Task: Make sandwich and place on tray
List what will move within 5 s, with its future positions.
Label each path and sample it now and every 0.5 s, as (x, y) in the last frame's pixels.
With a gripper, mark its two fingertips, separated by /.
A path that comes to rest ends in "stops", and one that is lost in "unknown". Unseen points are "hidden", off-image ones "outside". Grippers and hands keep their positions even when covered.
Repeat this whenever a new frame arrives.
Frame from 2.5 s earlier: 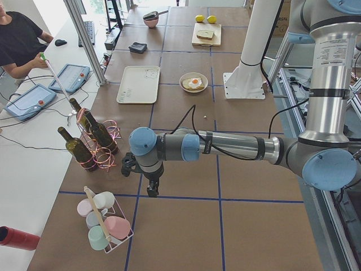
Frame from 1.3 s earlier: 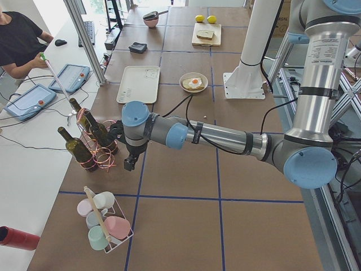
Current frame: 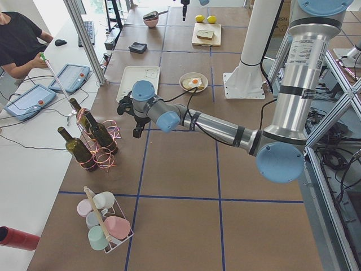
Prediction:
top bread slice: (205, 34) (205, 34) (205, 34) (205, 34) (205, 34) (205, 34) (204, 34) (204, 34) (199, 39) (192, 47) (186, 54)
robot's left gripper: (139, 136)/(146, 121) (142, 130)/(149, 116) (143, 128)/(149, 114) (143, 128)/(149, 114) (143, 129)/(149, 114) (143, 130)/(149, 115) (143, 131)/(149, 116) stops
robot's right gripper: (184, 24)/(185, 21) (198, 29)/(199, 25) (205, 33)/(205, 29) (207, 35)/(207, 31) (208, 36)/(208, 32) (207, 37)/(207, 34) (207, 36)/(207, 35) (207, 35)/(206, 35) (203, 33)/(203, 32) (192, 36)/(192, 36) (185, 49)/(185, 49)

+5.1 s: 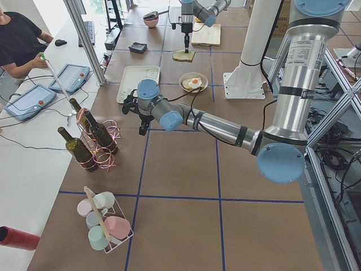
top bread slice: (184, 56) (189, 72) (192, 78) (193, 80) hidden hidden hidden hidden (193, 80) stops
robot's left gripper: (144, 133)/(150, 118) (144, 133)/(150, 118) (144, 134)/(150, 119) (144, 133)/(149, 118) (150, 118)/(154, 103) (173, 99)/(174, 87) (189, 93)/(188, 85) (193, 94)/(192, 89) (196, 95)/(196, 91) stops
robot's right gripper: (187, 55)/(187, 55) (192, 72)/(192, 72) (196, 77)/(196, 76) (194, 76)/(194, 73) (181, 61)/(182, 57) (173, 43)/(173, 38) (171, 31)/(170, 27) (171, 27)/(171, 23) stops

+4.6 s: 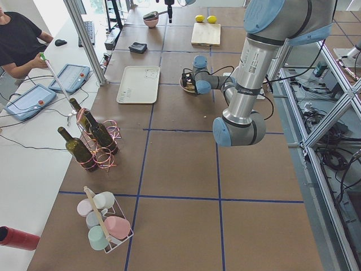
top bread slice: (193, 80) (193, 79) (190, 75) (177, 73) (155, 75) (139, 77) stops
round plate with bread and fried egg: (193, 82) (193, 82) (190, 77) (178, 75) (157, 78) (141, 80) stops
robot's left gripper: (196, 95)/(196, 92) (196, 94)/(196, 92) (195, 89)/(195, 88) (183, 83)/(182, 83) (162, 85)/(162, 85) (151, 87)/(150, 86) (148, 86)/(147, 86) (150, 87)/(148, 86) (157, 91)/(150, 80) (156, 93)/(153, 80) (146, 105)/(149, 93)
robot's right gripper: (171, 26)/(171, 22) (171, 26)/(171, 21) (171, 25)/(171, 21) (171, 21)/(170, 17) (171, 14)/(169, 9) (171, 11)/(170, 6) (171, 9)/(170, 5) (171, 9)/(170, 5) (171, 9)/(170, 4) (172, 8)/(171, 3) (175, 5)/(175, 1)

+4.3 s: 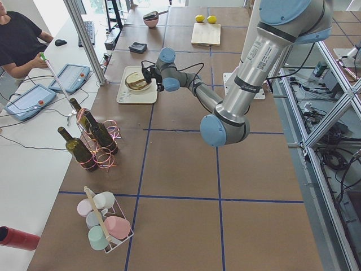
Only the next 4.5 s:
robot's left gripper: (157, 91)/(152, 78) (151, 99)/(150, 86) (140, 120)/(146, 108) (129, 155)/(140, 141) (139, 181)/(151, 165) (155, 188)/(162, 170) (163, 194)/(167, 174) stops
robot's right gripper: (172, 8)/(171, 4) (174, 7)/(174, 2) (177, 4)/(178, 0) (179, 4)/(179, 1) (179, 4)/(179, 1) (179, 5)/(180, 1) (181, 5)/(181, 2) (183, 6)/(184, 3) stops

